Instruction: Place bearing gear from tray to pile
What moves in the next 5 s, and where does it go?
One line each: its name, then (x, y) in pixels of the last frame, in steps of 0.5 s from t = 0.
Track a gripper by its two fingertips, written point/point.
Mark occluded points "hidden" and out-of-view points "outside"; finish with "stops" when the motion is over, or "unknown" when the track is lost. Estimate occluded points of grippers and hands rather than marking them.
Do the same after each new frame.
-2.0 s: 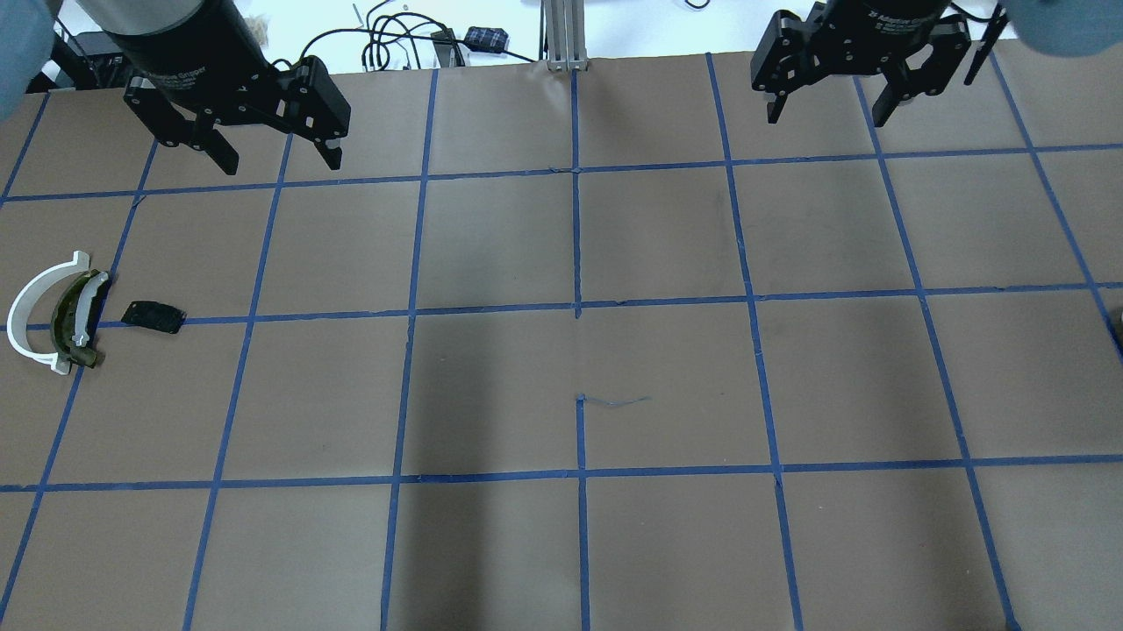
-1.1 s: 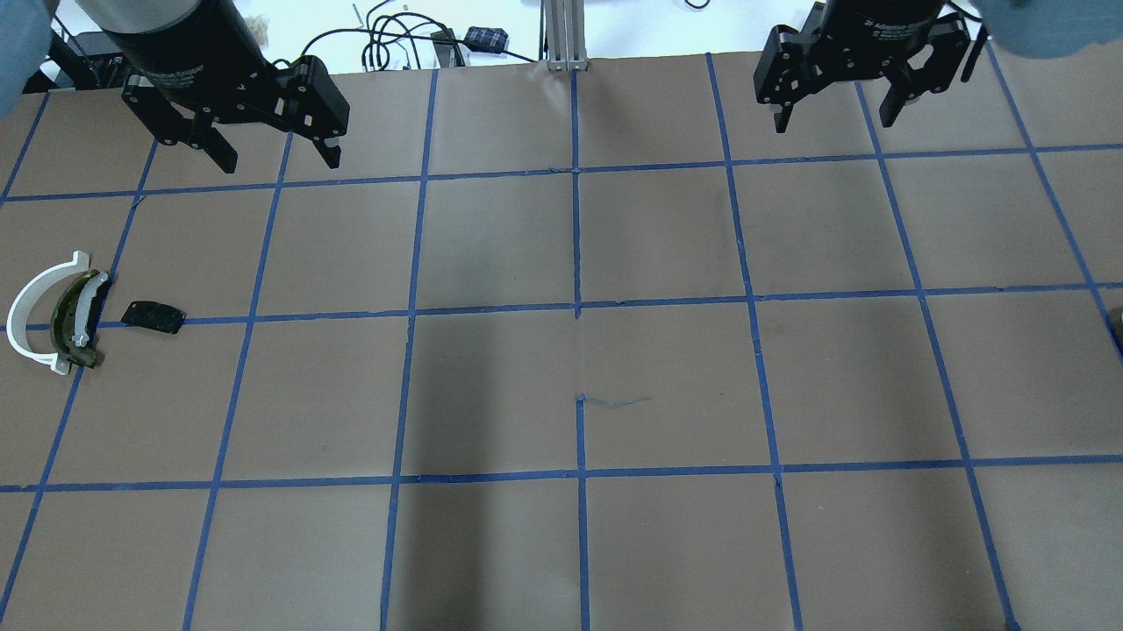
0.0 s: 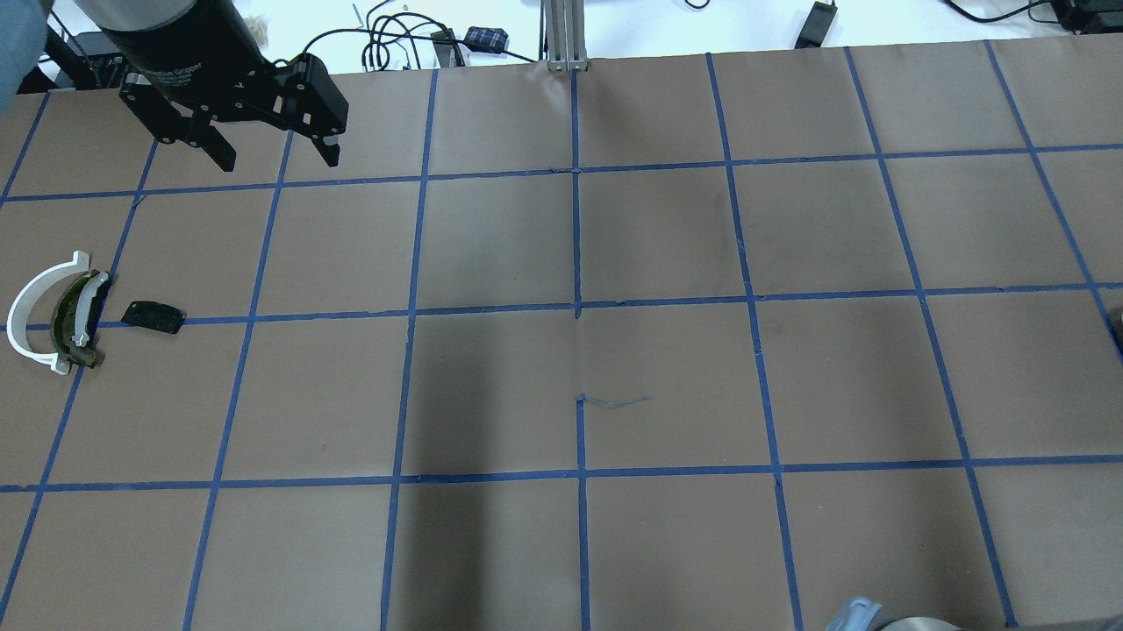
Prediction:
small black bearing gear: hidden hidden hidden hidden hidden hidden hidden (1051, 282) (906, 268) (693, 278) (601, 290)
robot's right gripper: outside outside outside outside outside outside outside outside (916, 261)/(924, 256) (689, 276)/(698, 274) (573, 285)/(583, 285)

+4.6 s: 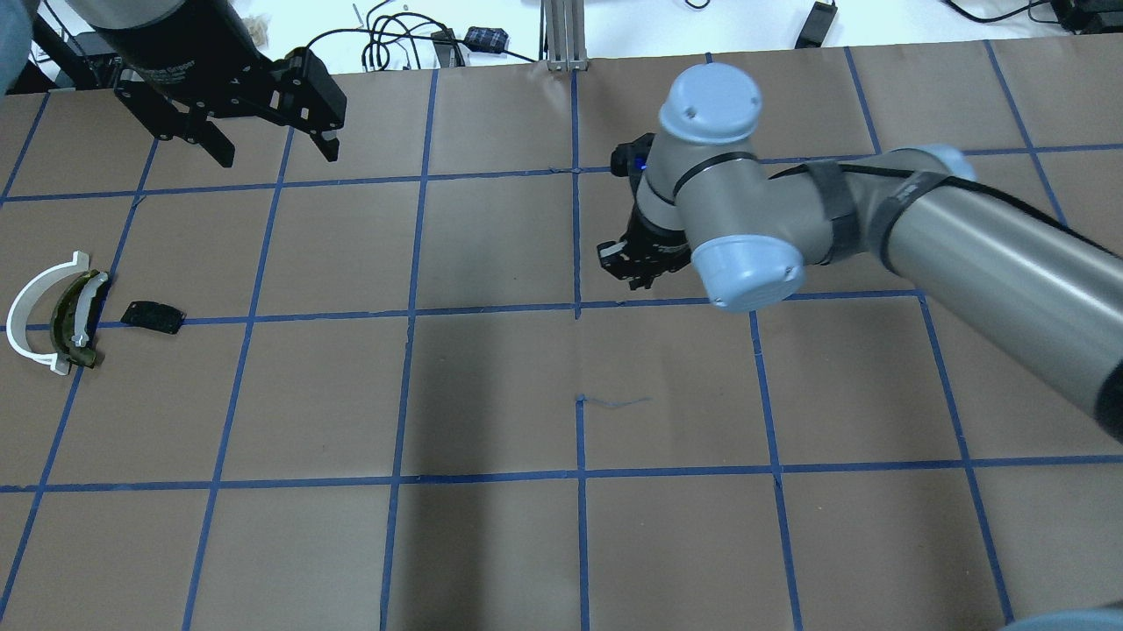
small black bearing gear: (639, 282) (588, 293) (542, 303) (542, 303) (542, 303) (542, 303) (542, 303) (542, 303) (542, 303) (513, 286) (378, 300)
robot's left gripper: (237, 160)/(332, 154) (246, 174)/(340, 170) (283, 204)/(364, 204) (370, 237)/(441, 233) (486, 270)/(549, 261) (513, 293)/(572, 285) (517, 305)/(568, 298) (523, 313)/(560, 308) (531, 309)/(550, 306) (517, 294)/(532, 292) (367, 273)/(384, 272)
robot's right gripper: (646, 283)/(655, 281) (562, 282)/(572, 281) (582, 247)/(625, 245) (773, 190)/(843, 178) (1014, 187)/(1086, 160) outside outside outside outside outside outside

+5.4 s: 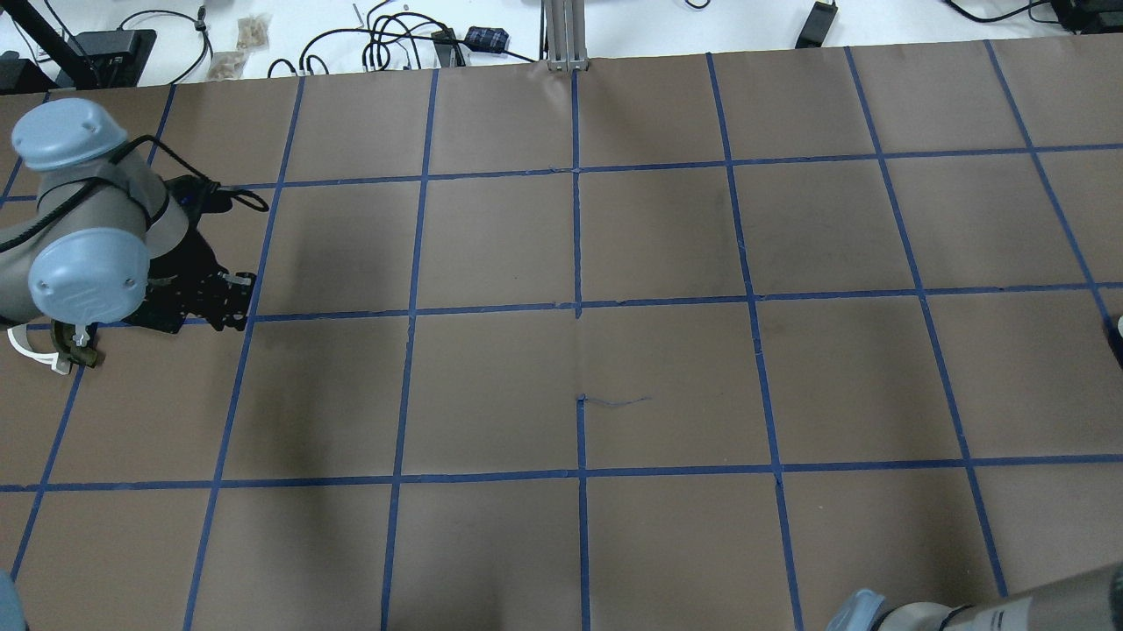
small black bearing gear: (228, 323) (173, 369) (177, 384) (177, 384) (177, 384) (177, 384) (177, 384) hidden hidden hidden hidden
small black bearing gear: hidden (882, 220) (679, 249) hidden hidden (630, 340) (636, 350) (637, 355) (637, 356) (637, 356) (592, 336)
robot's left gripper: (224, 326)/(240, 326) (165, 372)/(181, 371) (162, 382)/(186, 380) (122, 352)/(185, 347) (191, 302)/(258, 293) (322, 290)/(386, 272) (480, 299)/(541, 271) (586, 337)/(638, 301) (612, 358)/(662, 323) (622, 364)/(662, 337) (634, 359)/(649, 350)
robot's right gripper: outside (881, 213)/(899, 207) (666, 255)/(684, 253) (580, 291)/(597, 289) (590, 266)/(636, 263) (710, 212)/(793, 204) (795, 198)/(894, 189) (795, 138)/(896, 139) (770, 148)/(870, 158) stops

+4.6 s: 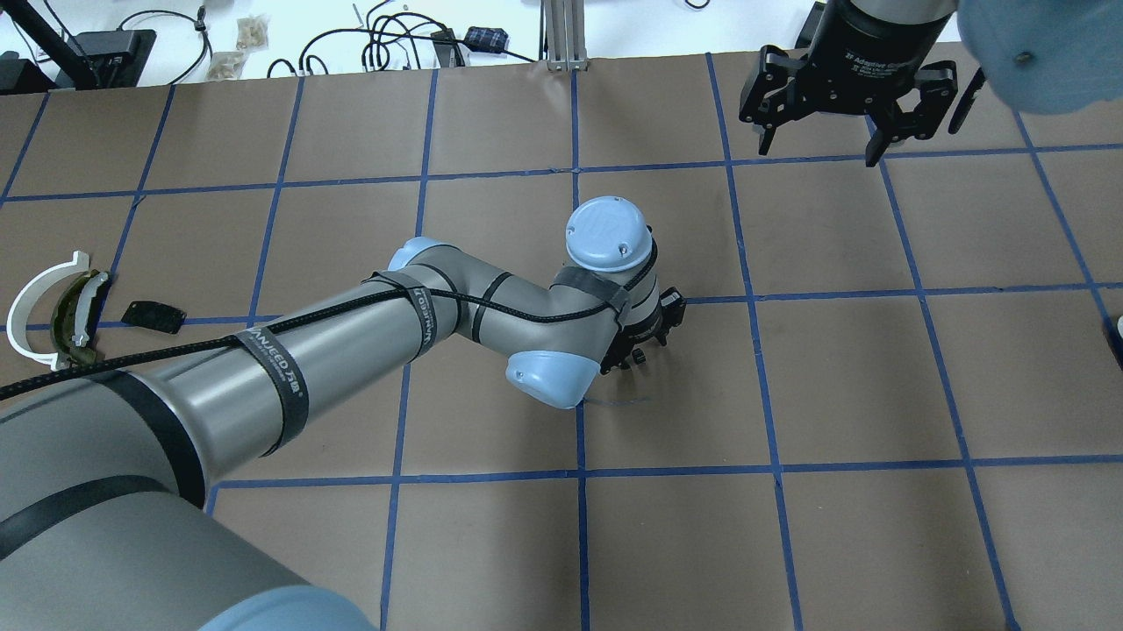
small black bearing gear: (637, 356) (577, 329) (517, 303) (419, 310) (291, 343) (208, 367) (197, 375) stops
robot's left gripper: (624, 364)/(660, 339) (634, 358)/(648, 349) (579, 319)/(588, 314) (360, 286)/(370, 283) (218, 342)/(227, 341) (209, 366)/(218, 365) (196, 374)/(205, 374) (175, 372)/(213, 369) (154, 350)/(217, 343) (192, 286)/(262, 274) (269, 235)/(347, 221)

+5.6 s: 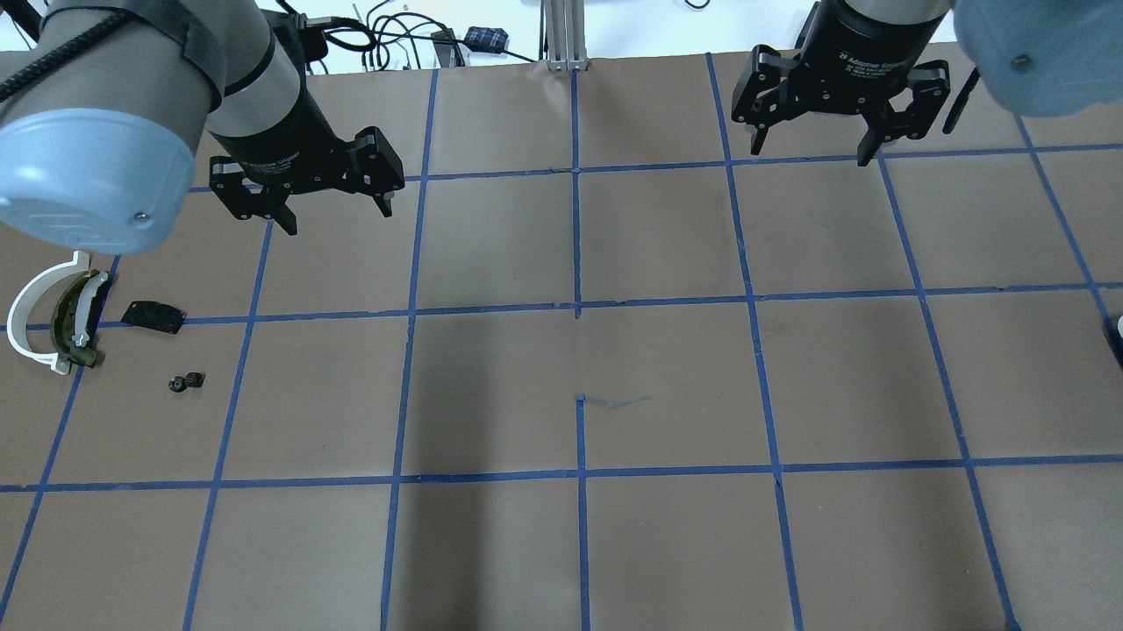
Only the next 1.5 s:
robot's left gripper: (298, 227)/(384, 210) (282, 212)/(374, 196) (276, 208)/(369, 196) (274, 208)/(367, 196)

